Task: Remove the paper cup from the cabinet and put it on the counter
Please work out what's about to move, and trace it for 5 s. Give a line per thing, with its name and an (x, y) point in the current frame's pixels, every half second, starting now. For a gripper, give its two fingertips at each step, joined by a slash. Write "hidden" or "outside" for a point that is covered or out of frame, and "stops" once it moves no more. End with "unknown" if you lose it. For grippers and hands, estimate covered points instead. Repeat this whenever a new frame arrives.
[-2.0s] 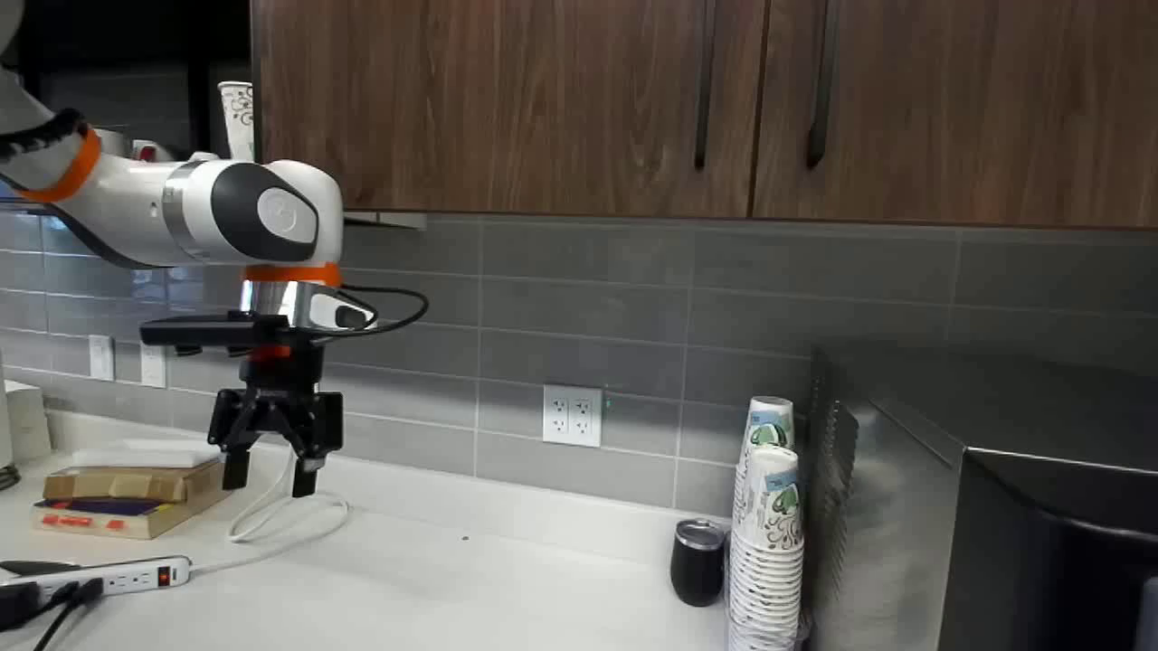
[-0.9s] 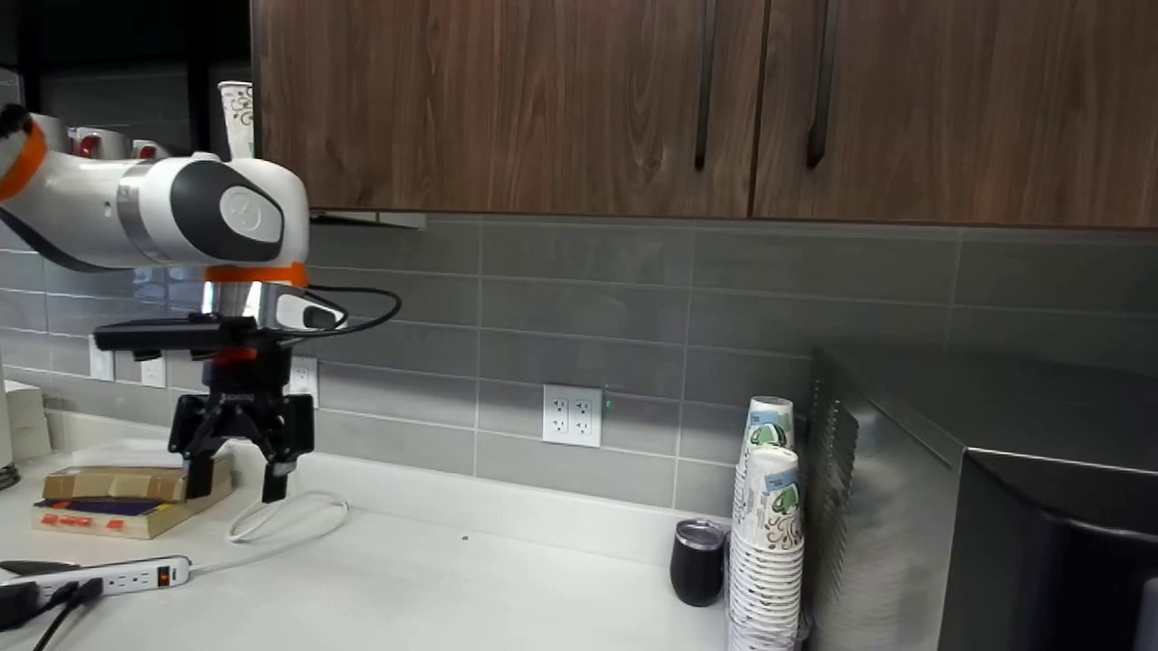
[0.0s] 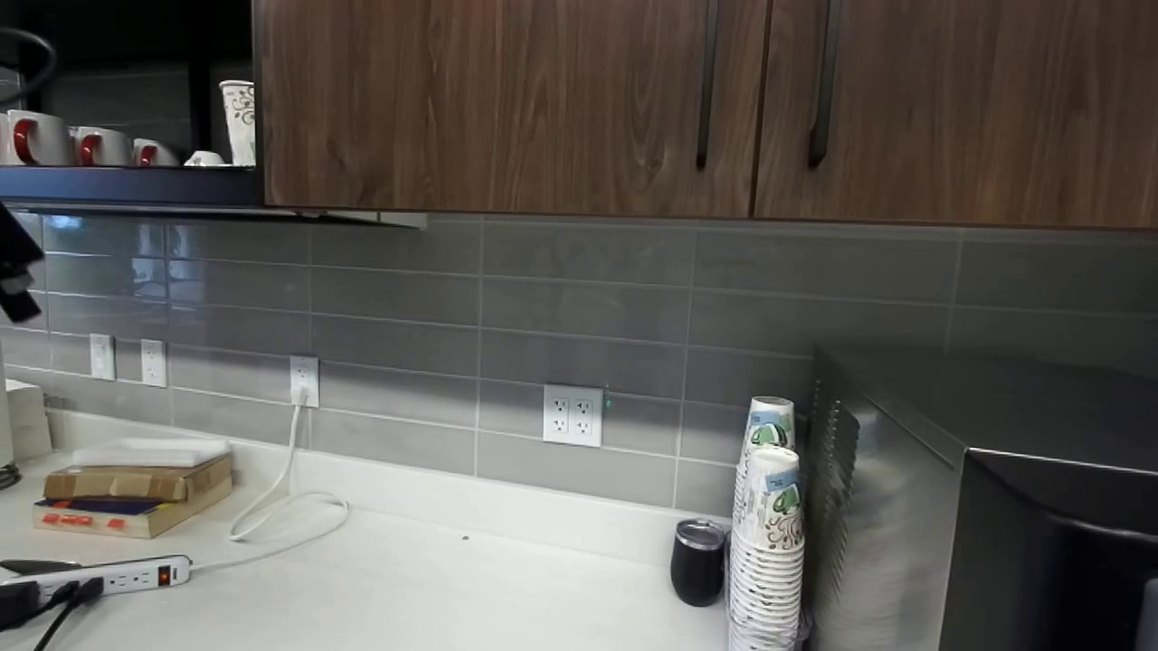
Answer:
black two-finger robot gripper: (0, 347)/(27, 318) outside outside outside outside (78, 49)/(156, 14) (109, 60)/(181, 27) (152, 84)/(216, 53) (178, 97)/(237, 66) (201, 110)/(253, 80) (221, 116)/(253, 93)

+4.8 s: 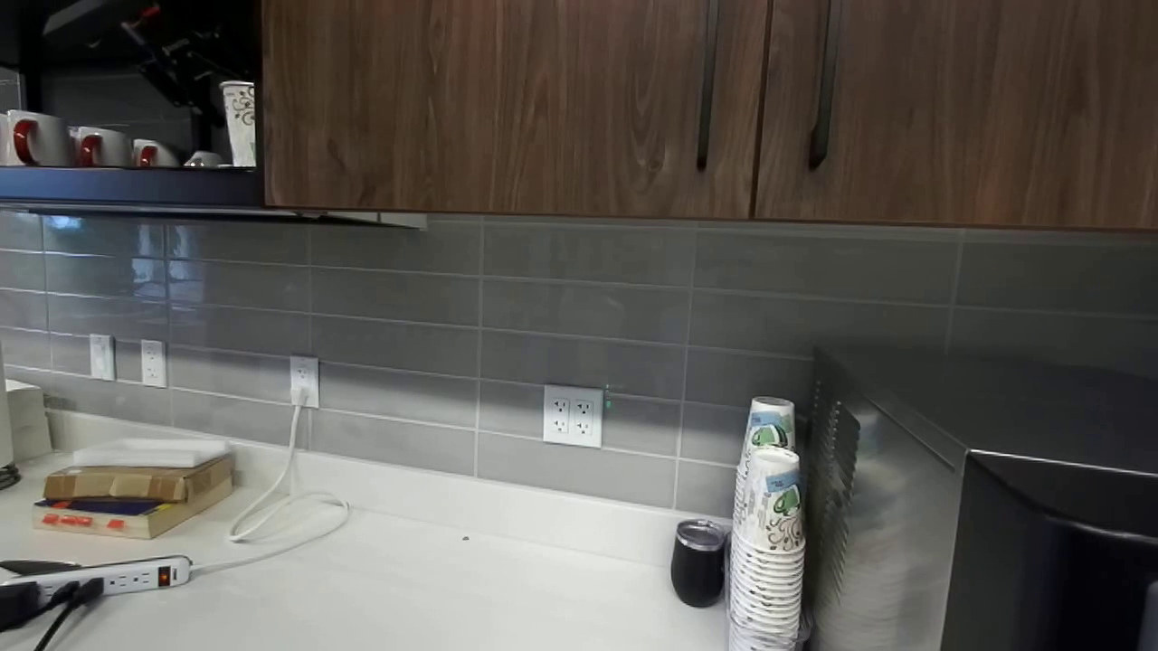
patterned white paper cup: (252, 127) (258, 115) (241, 98) (130, 54) (147, 151) (176, 265) (209, 383) (236, 462) (242, 517) (236, 569) (222, 584)
black two-finger robot gripper: (217, 121)/(259, 92) (226, 108)/(245, 93) (206, 85)/(217, 78) (88, 24)/(100, 17) (113, 119)/(125, 113) (149, 234)/(160, 229) (185, 354)/(196, 349) (217, 436)/(227, 430) (224, 492)/(233, 487) (215, 544)/(230, 538) (195, 563)/(229, 551)

